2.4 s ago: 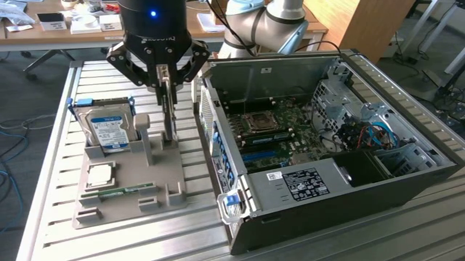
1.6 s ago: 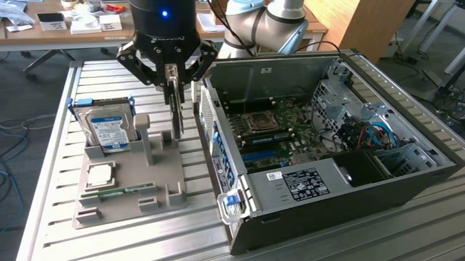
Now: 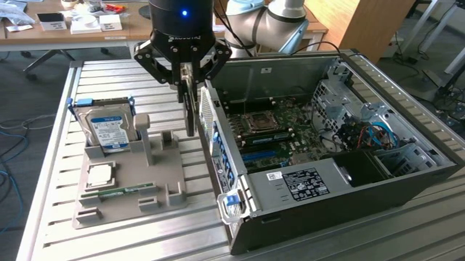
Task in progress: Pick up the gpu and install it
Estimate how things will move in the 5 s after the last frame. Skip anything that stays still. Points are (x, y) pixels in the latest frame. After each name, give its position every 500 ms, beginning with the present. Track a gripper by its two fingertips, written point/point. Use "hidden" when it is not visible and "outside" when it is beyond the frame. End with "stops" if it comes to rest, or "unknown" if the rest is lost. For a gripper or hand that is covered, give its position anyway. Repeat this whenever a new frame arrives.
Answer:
graphics card: (189, 101) (189, 101) (193, 100) (198, 99) (206, 98) (215, 97) (225, 96) (233, 94) (242, 93) (251, 92) (259, 91)
gripper: (192, 98)/(182, 99) (192, 98)/(182, 98) (194, 97)/(184, 98) (201, 97)/(190, 97) (208, 95)/(198, 96) (216, 94)/(206, 95) (224, 93)/(214, 94) (232, 92)/(223, 92) (241, 91)/(232, 91) (249, 89)/(240, 90) (257, 88)/(248, 89)

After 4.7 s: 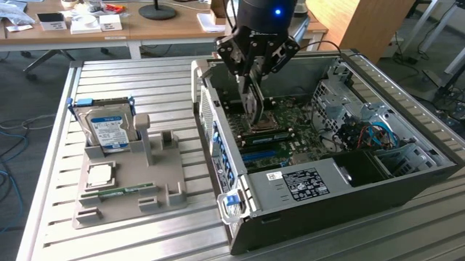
graphics card: (254, 91) (262, 90) (269, 89) (273, 89) (274, 89) (276, 89) (278, 89) stops
gripper: (253, 89)/(244, 89) (260, 88)/(251, 88) (268, 87)/(259, 87) (273, 86)/(264, 87) (273, 86)/(265, 87) (274, 86)/(266, 86) (276, 86)/(268, 86) (279, 86)/(271, 86) stops

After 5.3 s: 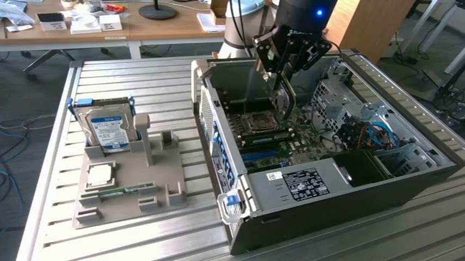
graphics card: (282, 88) (288, 88) (293, 87) (298, 86) (298, 86) (298, 86) (299, 86) (303, 86) (310, 85) (317, 84) (324, 83)
gripper: (282, 85)/(273, 86) (288, 85)/(280, 85) (294, 84)/(286, 84) (298, 84)/(290, 84) (299, 84)/(290, 84) (299, 84)/(291, 84) (299, 84)/(291, 84) (303, 83)/(295, 84) (311, 82)/(303, 83) (319, 82)/(312, 82) (328, 81)/(321, 81)

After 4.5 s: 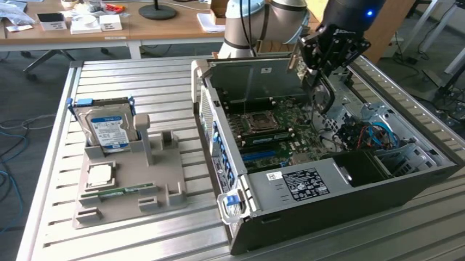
graphics card: (317, 84) (324, 83) (330, 83) (333, 82) (336, 82) stops
gripper: (319, 82)/(312, 82) (328, 81)/(321, 81) (333, 80)/(326, 81) (338, 80)/(331, 80) stops

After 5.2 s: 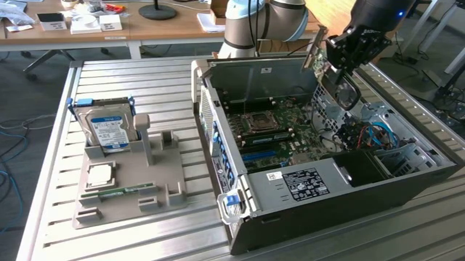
graphics card: (336, 82) (335, 82) (334, 81) (333, 81) (332, 81) (331, 81) (330, 81) stops

